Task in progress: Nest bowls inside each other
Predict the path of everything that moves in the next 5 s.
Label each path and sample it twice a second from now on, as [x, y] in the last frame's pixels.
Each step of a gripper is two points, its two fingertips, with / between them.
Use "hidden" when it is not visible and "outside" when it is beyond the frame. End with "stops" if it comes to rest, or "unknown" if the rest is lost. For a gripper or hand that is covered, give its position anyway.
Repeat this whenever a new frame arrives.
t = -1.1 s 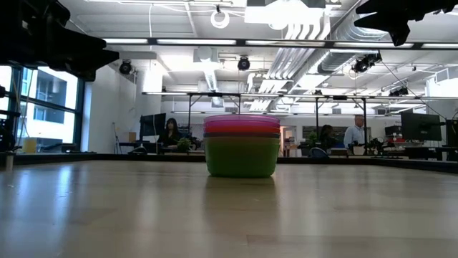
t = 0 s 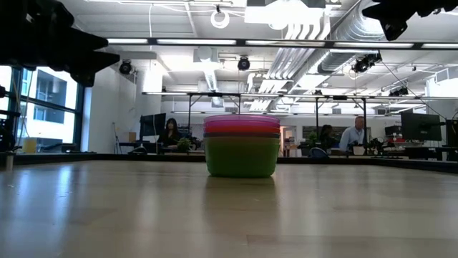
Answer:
robot's right gripper: [369, 3]/[361, 15] outside/[360, 11] [364, 7]/[355, 19] [364, 1]/[355, 13] [363, 5]/[355, 16] [348, 34]/[343, 41] [349, 38]/[341, 46] [349, 49]/[341, 56] [353, 76]/[344, 82] [369, 88]/[360, 96] [376, 64]/[365, 72]

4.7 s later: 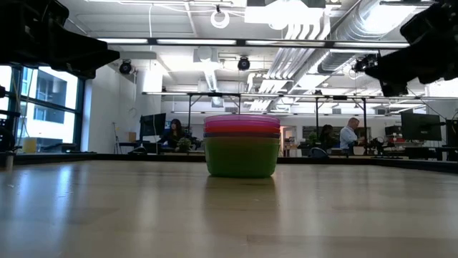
robot's right gripper: [374, 69]/[364, 77] [374, 58]/[364, 66] [366, 49]/[357, 56] [364, 56]/[356, 63] [367, 58]/[358, 65] stops

